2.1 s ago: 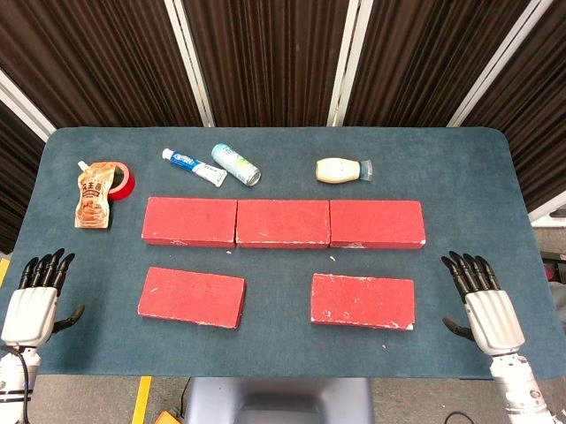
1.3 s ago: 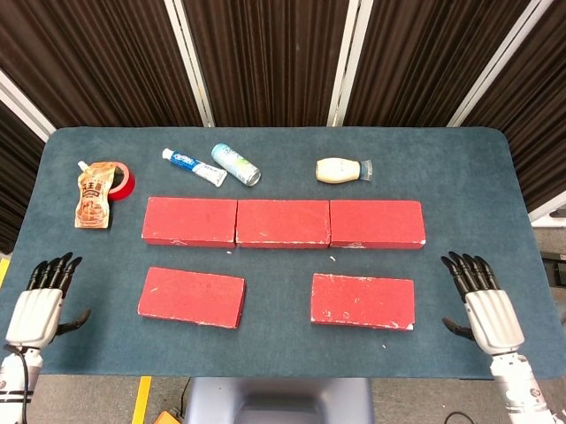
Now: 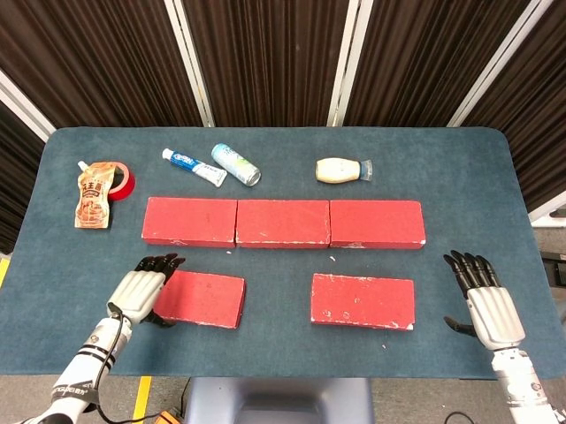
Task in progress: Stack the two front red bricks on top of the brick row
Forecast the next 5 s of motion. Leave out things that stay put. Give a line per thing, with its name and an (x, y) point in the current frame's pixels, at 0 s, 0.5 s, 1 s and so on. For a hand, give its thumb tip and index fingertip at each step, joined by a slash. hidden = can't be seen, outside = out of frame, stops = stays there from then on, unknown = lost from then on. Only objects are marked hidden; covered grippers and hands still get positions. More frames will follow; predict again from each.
red brick: (192, 298) (192, 298) (192, 298) (192, 298) (192, 298) (192, 297) (192, 296) (191, 293) (181, 285) (166, 275) (191, 247)
left robot hand: (174, 324)/(185, 260) (188, 321)/(196, 259) (192, 322)/(201, 262) (192, 326)/(200, 267) (196, 325)/(205, 267) (199, 325)/(208, 267) (199, 325)/(209, 268) (197, 321)/(209, 266) (187, 314)/(198, 257) (172, 306)/(180, 245) (196, 277)/(210, 216)

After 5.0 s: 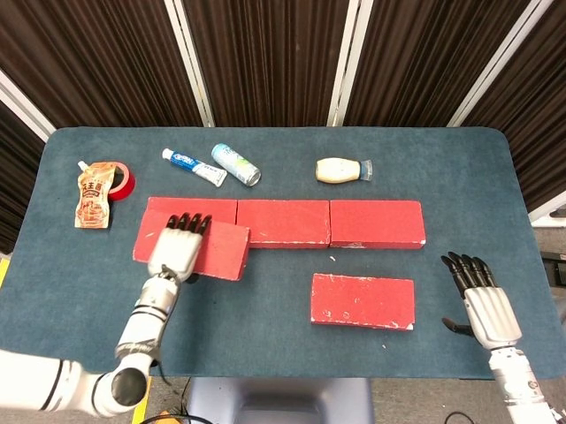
red brick: (191, 247) (212, 217) (226, 216) (231, 218) (238, 221) stops
left robot hand: (196, 277)/(210, 216) (218, 245)/(230, 190) (232, 244)/(241, 188) (237, 246)/(245, 190) (244, 247)/(251, 193) (244, 245)/(250, 190) (245, 245)/(252, 191) (249, 246)/(255, 190) (228, 232)/(231, 171) (159, 215)/(154, 152) (77, 262)/(66, 202)
right robot hand: (443, 319)/(442, 257) (441, 321)/(438, 259) (443, 319)/(440, 258) (442, 320)/(440, 259) (441, 321)/(438, 260) (441, 321)/(436, 260) (440, 321)/(436, 261) (441, 321)/(437, 260) (440, 321)/(436, 260) (436, 323)/(431, 262) (426, 327)/(419, 265)

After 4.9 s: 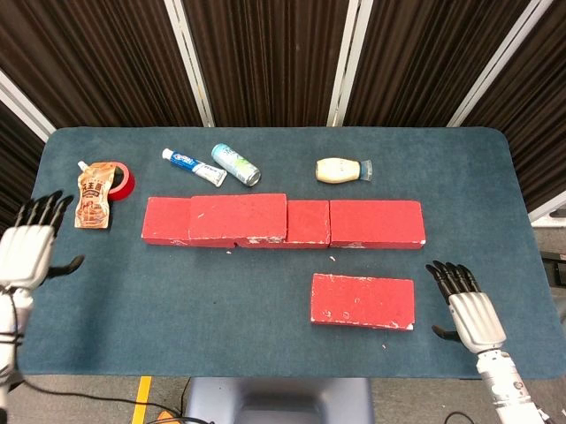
chipped red brick: (363, 301) (363, 301) (363, 301) (363, 301) (363, 301) (361, 301) (354, 288) (370, 235) (378, 204) (358, 211) (350, 216)
left robot hand: (83, 257)/(72, 196) (53, 284)/(43, 225) (55, 293)/(45, 235) (57, 296)/(47, 239) (60, 297)/(51, 242) (57, 298)/(47, 243) (59, 298)/(47, 242) (58, 299)/(45, 244) (65, 297)/(53, 243) (67, 295)/(55, 240) (72, 288)/(56, 235)
right robot hand: (432, 327)/(426, 266) (400, 326)/(392, 263) (372, 335)/(356, 273) (362, 334)/(345, 275) (369, 330)/(354, 273) (364, 329)/(350, 271) (357, 316)/(342, 259) (372, 263)/(356, 207) (381, 231)/(366, 176) (362, 237)/(346, 185) (353, 240)/(336, 190)

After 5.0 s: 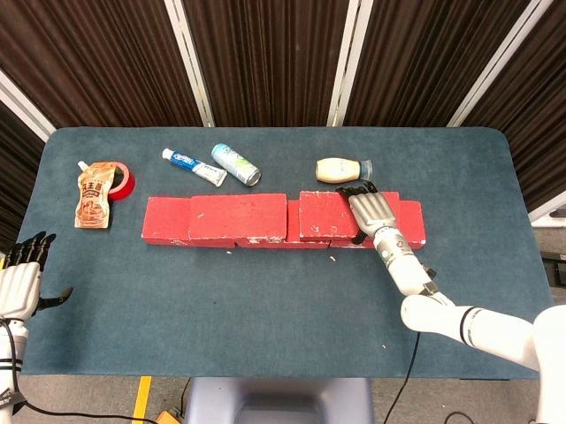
chipped red brick: (350, 216) (341, 216) (338, 217) (333, 217) stops
left robot hand: (72, 288)/(56, 235) (74, 287)/(57, 234) (71, 288)/(52, 236) (69, 289)/(51, 236) (68, 289)/(50, 237) (68, 290)/(50, 238) (67, 291)/(49, 239) stops
right robot hand: (353, 240)/(336, 190) (344, 241)/(328, 190) (341, 242)/(325, 192) (338, 241)/(321, 192) stops

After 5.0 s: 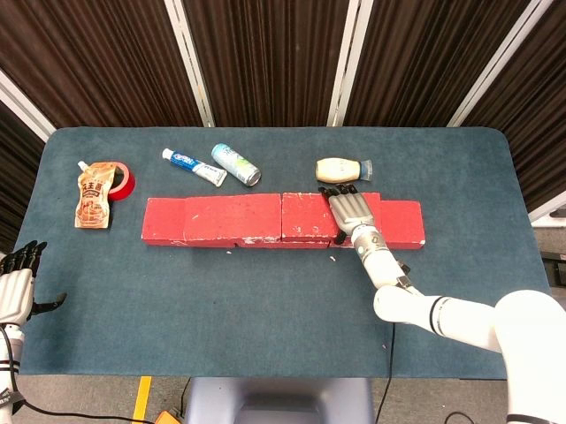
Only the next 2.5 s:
left robot hand: (65, 293)/(47, 243) (66, 294)/(47, 244) (66, 295)/(46, 245) (64, 295)/(45, 244) (68, 292)/(49, 241) (75, 287)/(56, 235)
right robot hand: (335, 242)/(319, 189) (336, 243)/(319, 190) (337, 242)/(319, 189) (336, 241)/(317, 185) (357, 251)/(340, 187) (422, 297)/(411, 236)

